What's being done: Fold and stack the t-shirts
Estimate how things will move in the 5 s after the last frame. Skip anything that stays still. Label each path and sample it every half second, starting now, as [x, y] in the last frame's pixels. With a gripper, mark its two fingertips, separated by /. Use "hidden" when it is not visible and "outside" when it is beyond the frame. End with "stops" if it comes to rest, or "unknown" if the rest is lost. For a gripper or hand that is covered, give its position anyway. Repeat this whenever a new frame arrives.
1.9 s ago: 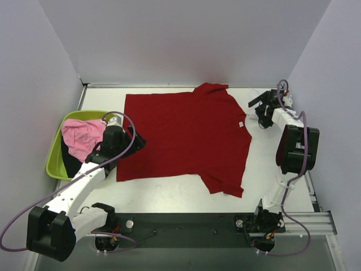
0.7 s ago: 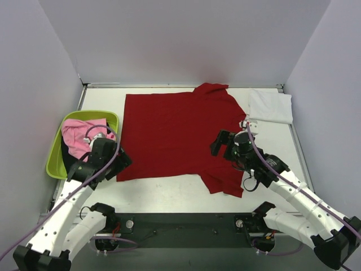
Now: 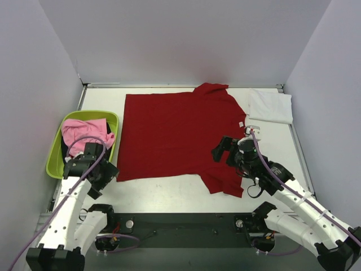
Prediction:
green basket of pink and black clothes: [82, 145] [81, 144] [80, 135] [81, 117] [87, 103] [91, 100] stops
robot's left gripper: [101, 194]/[115, 177] [99, 188]/[112, 172] [96, 172]/[109, 158] [93, 148]/[107, 136] [96, 132]/[108, 120] [99, 126]/[111, 112] [100, 109]/[113, 95] [123, 165]/[133, 156] [118, 182]/[126, 175] [116, 183]/[124, 176] [116, 178]/[122, 172]
robot's right gripper: [210, 151]/[227, 153] [209, 153]/[226, 155] [209, 153]/[227, 154] [209, 154]/[226, 155] [210, 156]/[228, 157] [210, 158]/[228, 159] [209, 159]/[228, 160] [217, 161]/[237, 161] [217, 161]/[237, 161] [215, 160]/[235, 160] [213, 160]/[233, 159]

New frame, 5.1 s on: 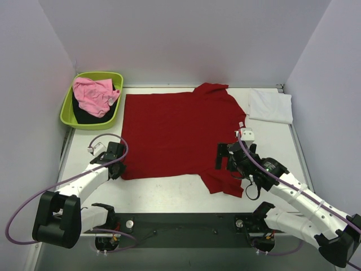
robot's left gripper: [119, 173]/[120, 172] [123, 171]/[123, 171] [122, 171]/[122, 171] [122, 171]/[122, 171] [122, 171]/[122, 171] [121, 170]/[121, 170] [121, 170]/[121, 170] [120, 170]/[120, 170] [116, 162]/[116, 162] [114, 166]/[114, 166] [116, 162]/[116, 162]
robot's right gripper: [213, 160]/[233, 159] [218, 168]/[237, 171] [227, 181]/[241, 186] [231, 193]/[242, 200] [234, 193]/[240, 198] [234, 193]/[238, 196] [236, 194]/[236, 194] [236, 185]/[236, 185] [241, 171]/[241, 171] [251, 172]/[251, 172] [247, 158]/[247, 158]

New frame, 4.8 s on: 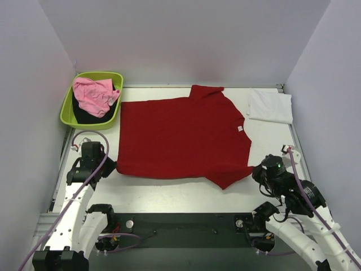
red t-shirt: [187, 138] [186, 133] [186, 128] stops
robot's left gripper: [116, 165]/[116, 165] [115, 156]/[115, 156] [116, 151]/[116, 151] [116, 146]/[116, 146] [118, 143]/[118, 143] [118, 142]/[118, 142] [117, 139]/[117, 139] [119, 140]/[119, 140] [116, 146]/[123, 135] [121, 136]/[132, 123] [136, 149]/[149, 140]
robot's right gripper: [249, 167]/[249, 167] [245, 144]/[245, 144] [242, 128]/[242, 128] [234, 119]/[234, 119] [232, 119]/[232, 119] [238, 114]/[238, 114] [240, 112]/[240, 112] [235, 113]/[235, 113] [224, 105]/[235, 113] [215, 106]/[231, 113] [195, 137]/[210, 138]

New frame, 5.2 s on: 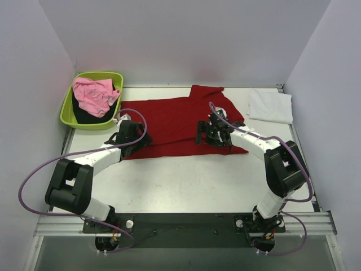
red t-shirt: [186, 125] [186, 125] [188, 130] [190, 136] [192, 142] stops
robot's left gripper: [138, 147]/[152, 139] [141, 150]/[154, 143] [136, 161]/[150, 154] [129, 170]/[144, 162] [131, 167]/[146, 161] stops
robot's right gripper: [195, 143]/[211, 144] [197, 147]/[212, 148] [199, 152]/[214, 153] [199, 171]/[215, 171] [206, 169]/[224, 170] [221, 161]/[228, 163] [218, 166]/[223, 167] [217, 166]/[220, 167] [218, 165]/[218, 165] [217, 159]/[217, 159] [211, 147]/[211, 147]

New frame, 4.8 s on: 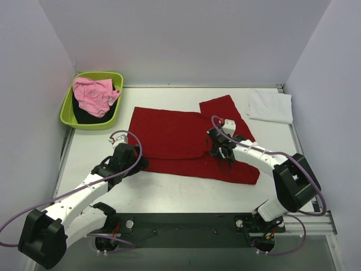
robot's left gripper: [133, 169]/[148, 162] [132, 169]/[148, 162] [133, 169]/[148, 162] [135, 162]/[150, 155] [139, 157]/[154, 150] [141, 157]/[156, 150] [139, 145]/[154, 138] [137, 136]/[150, 129] [139, 149]/[153, 143] [145, 159]/[159, 153] [148, 153]/[162, 147]
robot's right gripper: [214, 154]/[214, 154] [204, 140]/[209, 141] [201, 132]/[213, 133] [193, 158]/[206, 157] [189, 166]/[202, 165] [187, 171]/[200, 170] [185, 174]/[198, 173] stops

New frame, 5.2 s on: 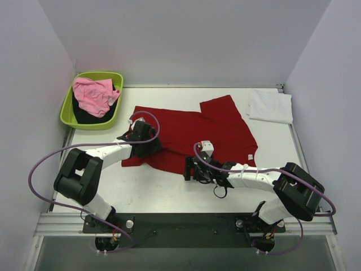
red t-shirt: [193, 141] [193, 141] [193, 141] [193, 141] [193, 141] [191, 143] [189, 144] [189, 145] stops
robot's left gripper: [148, 153]/[162, 147] [142, 155]/[156, 148] [137, 157]/[152, 151] [133, 161]/[149, 155] [134, 164]/[150, 159] [131, 170]/[147, 166] [132, 179]/[147, 173] [128, 184]/[144, 178] [145, 166]/[163, 162] [147, 166]/[164, 162] [149, 173]/[165, 169]
robot's right gripper: [184, 175]/[196, 174] [184, 175]/[196, 174] [191, 170]/[205, 169] [216, 153]/[233, 157] [214, 165]/[231, 168] [211, 173]/[228, 175] [209, 178]/[226, 179] [213, 183]/[231, 185] [209, 176]/[227, 177] stops

